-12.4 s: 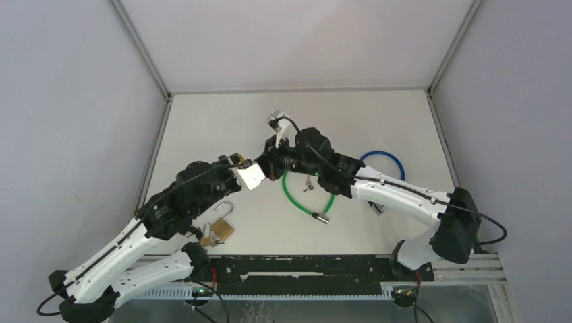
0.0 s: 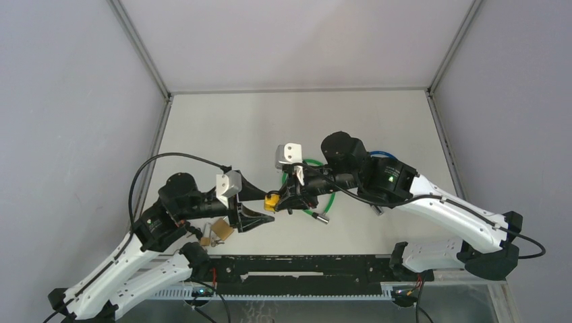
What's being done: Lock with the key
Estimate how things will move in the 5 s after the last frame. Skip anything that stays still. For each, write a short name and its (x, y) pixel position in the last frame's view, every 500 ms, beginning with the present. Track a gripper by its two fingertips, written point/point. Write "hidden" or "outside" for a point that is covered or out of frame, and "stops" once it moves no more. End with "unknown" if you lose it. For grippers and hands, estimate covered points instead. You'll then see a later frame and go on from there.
yellow padlock: (272, 202) (271, 195) (270, 189) (269, 187) (268, 187) (270, 189) (272, 195) (270, 195) (271, 196) (270, 192) (267, 184)
padlock keys on ring: (288, 207) (284, 202) (280, 197) (281, 196) (281, 195) (282, 198) (284, 206) (283, 205) (285, 207) (287, 202) (291, 188)
robot's left gripper: (272, 197)/(275, 216) (275, 205)/(275, 207) (271, 193)/(272, 198) (270, 189)/(271, 195) (271, 190)/(272, 196) (272, 191)/(273, 198) (274, 190)/(276, 206) (277, 193)/(279, 209) (277, 200)/(277, 203) (275, 193)/(276, 199) (272, 186)/(273, 191)
robot's right gripper: (276, 204)/(276, 199) (276, 205)/(277, 199) (274, 197)/(275, 183) (278, 203)/(278, 176) (275, 196)/(273, 179) (275, 190)/(275, 189) (279, 195)/(279, 194) (279, 198)/(279, 197) (279, 198)/(279, 197) (276, 196)/(276, 186) (277, 191)/(280, 161)

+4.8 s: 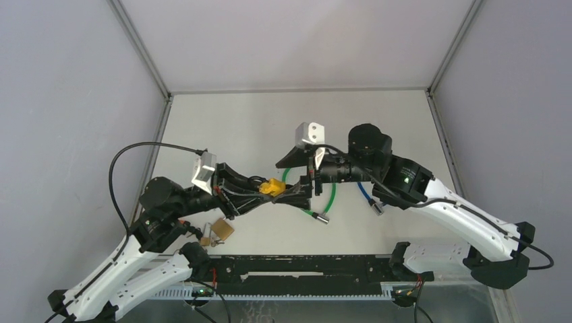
yellow padlock: (269, 186) (265, 181) (262, 176) (261, 173) (261, 172) (266, 176) (275, 186) stops
padlock keys on ring: (290, 190) (290, 183) (286, 179) (285, 178) hidden (282, 190) hidden hidden hidden hidden (297, 187)
robot's left gripper: (273, 188)/(274, 193) (270, 182)/(271, 187) (269, 178)/(269, 184) (268, 175)/(269, 180) (268, 174)/(269, 179) (265, 171)/(267, 189) (261, 181)/(267, 199) (265, 183)/(268, 197) (269, 190)/(270, 195) (270, 194)/(271, 198) (270, 190)/(270, 190)
robot's right gripper: (274, 196)/(277, 165) (269, 194)/(271, 166) (265, 182)/(267, 161) (263, 183)/(266, 162) (264, 174)/(265, 168) (273, 174)/(274, 166) (287, 186)/(287, 178) (281, 198)/(281, 190) (280, 197)/(281, 188) (281, 196)/(281, 188) (280, 200)/(280, 177)

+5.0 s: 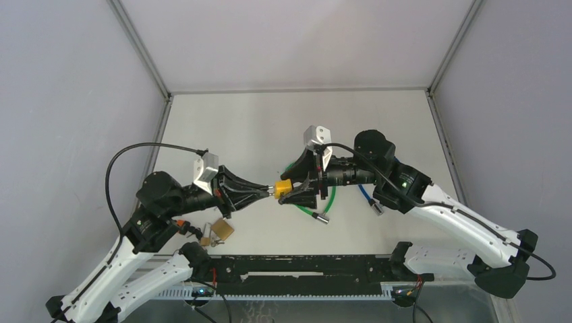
padlock keys on ring: (298, 187) (296, 186) hidden hidden (307, 195) (307, 195) (307, 196) (307, 196) hidden hidden hidden
robot's left gripper: (270, 190)/(270, 190) (268, 186)/(268, 186) (267, 187)/(267, 187) (257, 178)/(261, 197) (264, 179)/(267, 194) (269, 181)/(271, 191) (273, 187)/(273, 187) (274, 189)/(274, 189) (275, 191)/(275, 191) (273, 189)/(273, 189) (274, 184)/(274, 184)
robot's right gripper: (280, 199)/(281, 178) (280, 201)/(279, 169) (278, 189)/(277, 181) (284, 188)/(283, 178) (288, 189)/(287, 179) (288, 190)/(287, 179) (287, 192)/(286, 181) (287, 193)/(287, 182) (286, 193)/(286, 183) (284, 190)/(283, 180) (286, 186)/(286, 176)

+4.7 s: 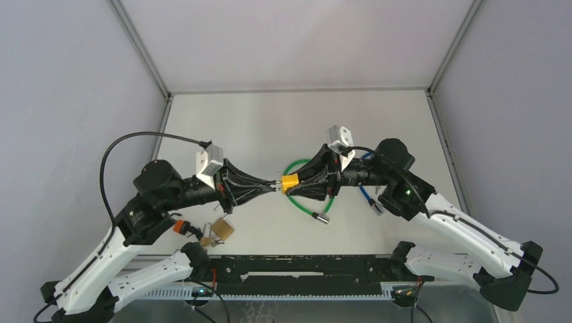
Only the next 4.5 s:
yellow padlock: (284, 183) (283, 181) (284, 183) (285, 185) (286, 187) (287, 189) (288, 194) stops
padlock keys on ring: hidden hidden hidden (308, 184) (309, 185) (311, 187) (312, 190) (312, 193) stops
robot's left gripper: (274, 187)/(274, 187) (273, 183)/(273, 183) (273, 185)/(273, 185) (275, 193)/(275, 193) (276, 196)/(276, 196) (273, 194)/(273, 194) (276, 201)/(276, 201) stops
robot's right gripper: (286, 189)/(286, 179) (285, 181)/(285, 172) (284, 184)/(284, 174) (288, 194)/(286, 183) (291, 197)/(288, 185) (292, 192)/(290, 180) (295, 199)/(291, 187) (292, 205)/(288, 193) stops

